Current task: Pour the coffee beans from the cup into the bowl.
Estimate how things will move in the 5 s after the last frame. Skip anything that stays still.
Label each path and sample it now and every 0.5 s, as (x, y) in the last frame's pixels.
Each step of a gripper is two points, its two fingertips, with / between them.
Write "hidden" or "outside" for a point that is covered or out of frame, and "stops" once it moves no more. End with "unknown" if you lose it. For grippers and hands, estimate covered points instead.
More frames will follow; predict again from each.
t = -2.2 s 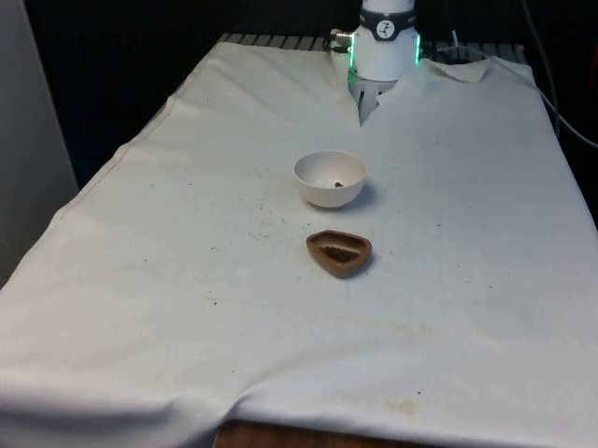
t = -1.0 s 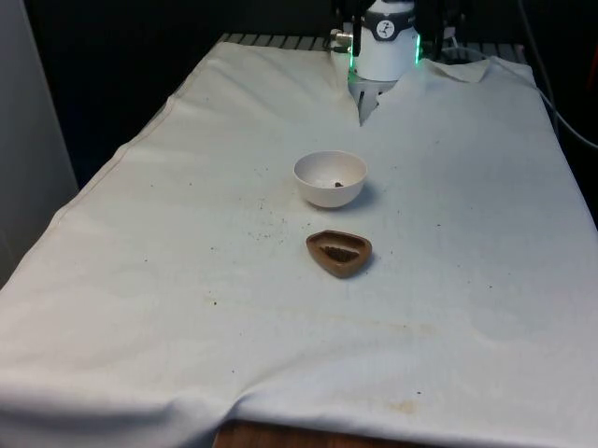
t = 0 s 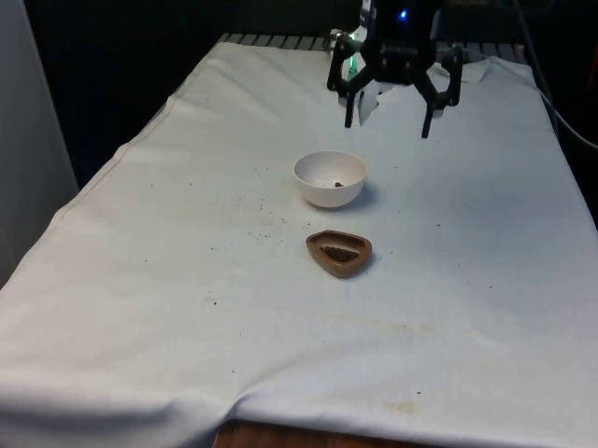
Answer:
brown wooden cup: (339, 253) (339, 253) (339, 253) (339, 253) (339, 253) (339, 253) (339, 253) (341, 249) (343, 243) (345, 236) (346, 207)
coffee beans: (339, 254) (339, 254) (339, 254) (339, 254) (339, 254) (339, 254) (339, 254) (341, 250) (345, 244) (348, 238) (349, 210)
black robot gripper: (348, 127)/(424, 137) (345, 168)/(420, 178) (335, 205)/(406, 216) (335, 220)/(404, 234) (335, 235)/(402, 253) (335, 246)/(402, 266) (337, 252)/(403, 271) (345, 250)/(399, 268) (356, 245)/(390, 259) (366, 241)/(380, 251) (369, 213)/(379, 223)

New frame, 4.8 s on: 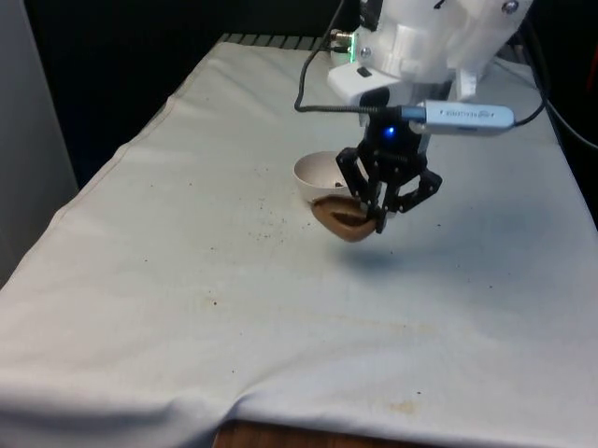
brown wooden cup: (345, 217) (348, 188) (351, 160) (354, 146) (356, 138) (357, 134) (356, 134) (349, 136) (357, 140) (363, 141) (355, 138)
coffee beans: (349, 219) (351, 190) (354, 162) (357, 149) (359, 141) (360, 137) (359, 136) (352, 138) (359, 143) hidden hidden
black robot gripper: (368, 223)/(378, 232) (371, 193)/(381, 203) (374, 164)/(383, 174) (376, 150)/(386, 160) (378, 141)/(387, 149) (378, 136)/(389, 143) (379, 133)/(389, 140) (371, 134)/(383, 139) (378, 135)/(390, 141) (383, 135)/(395, 138) (375, 130)/(387, 132)

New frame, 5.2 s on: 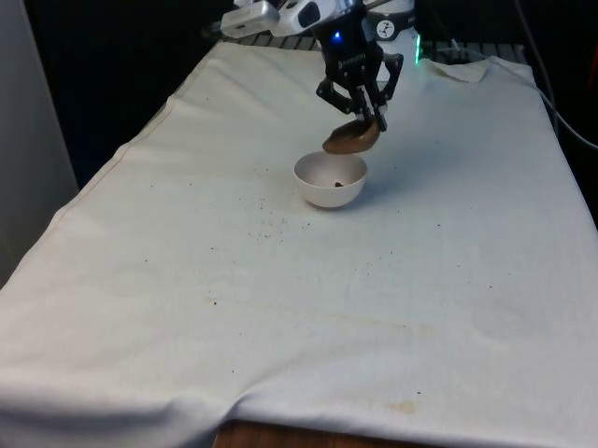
brown wooden cup: (352, 137) (349, 135) (346, 133) (345, 131) (344, 129) (346, 122) (349, 112) (348, 100) (346, 88) (343, 77) (344, 68)
black robot gripper: (372, 128)/(384, 130) (367, 123)/(379, 124) (362, 119)/(374, 119) (359, 114)/(371, 113) (356, 110)/(368, 108) (355, 101)/(368, 97) (356, 88)/(368, 82) (354, 76)/(365, 68) (350, 61)/(360, 53) (344, 48)/(355, 40) (342, 38)/(353, 30)

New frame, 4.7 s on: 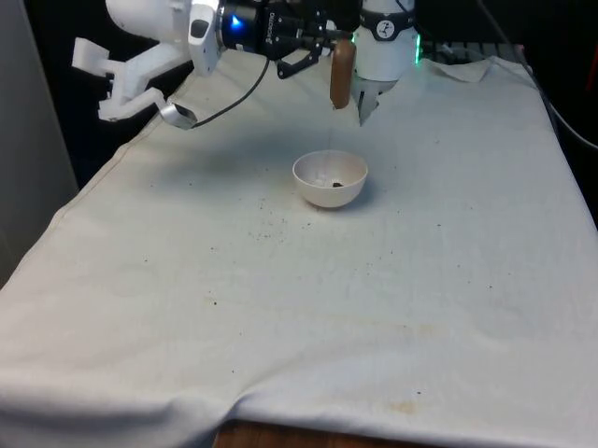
brown wooden cup: (343, 74) (345, 63) (347, 55) (350, 47) (350, 46) (345, 41) (343, 39) (344, 39) (352, 45) (363, 56) (375, 67)
coffee beans: (333, 130) (336, 146) (335, 162) (335, 183) stops
black robot gripper: (343, 44)/(353, 35) (342, 35)/(352, 26) (341, 25)/(351, 16) (343, 18)/(351, 9) (341, 17)/(349, 7) (336, 14)/(343, 4) (334, 12)/(341, 2) (335, 12)/(342, 2) (343, 17)/(351, 7) (357, 25)/(365, 16) (371, 39)/(381, 27)

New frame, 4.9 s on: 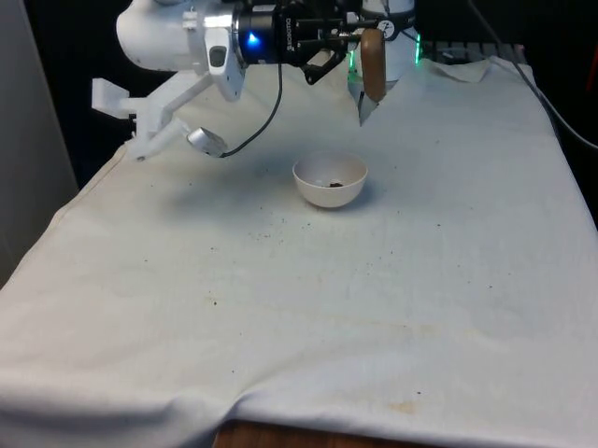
brown wooden cup: (373, 64) (386, 77) (399, 87) (411, 95) (424, 102) (436, 110) (429, 120) (421, 130) (415, 142) (409, 155) (402, 166)
black robot gripper: (368, 36)/(377, 24) (383, 49)/(394, 37) (396, 59)/(408, 47) (410, 67)/(424, 56) (424, 74)/(439, 65) (437, 82)/(454, 74) (432, 92)/(449, 84) (426, 103)/(444, 95) (422, 116)/(440, 110) (418, 129)/(435, 125) (412, 142)/(430, 140)

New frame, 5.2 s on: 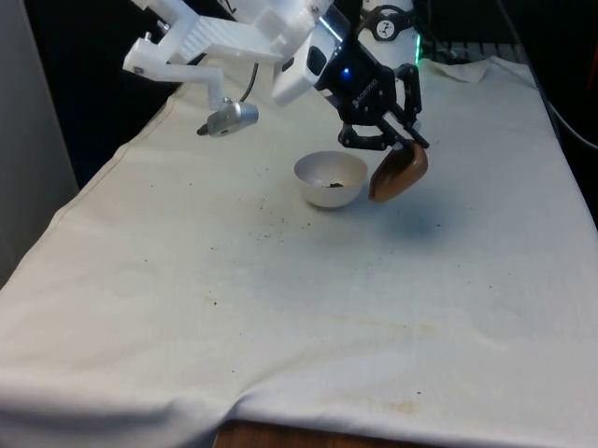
brown wooden cup: (399, 171) (390, 179) (380, 186) (371, 192) (360, 198) (350, 202) (342, 209) (329, 227) (315, 233) (313, 241) (315, 247)
black robot gripper: (410, 147)/(428, 146) (402, 157)/(420, 156) (395, 165)/(411, 164) (387, 173)/(403, 172) (379, 181)/(393, 180) (370, 188)/(382, 186) (362, 198)/(374, 195) (349, 218)/(360, 213) (335, 226)/(346, 221) (332, 234)/(343, 228) (320, 238)/(354, 223)

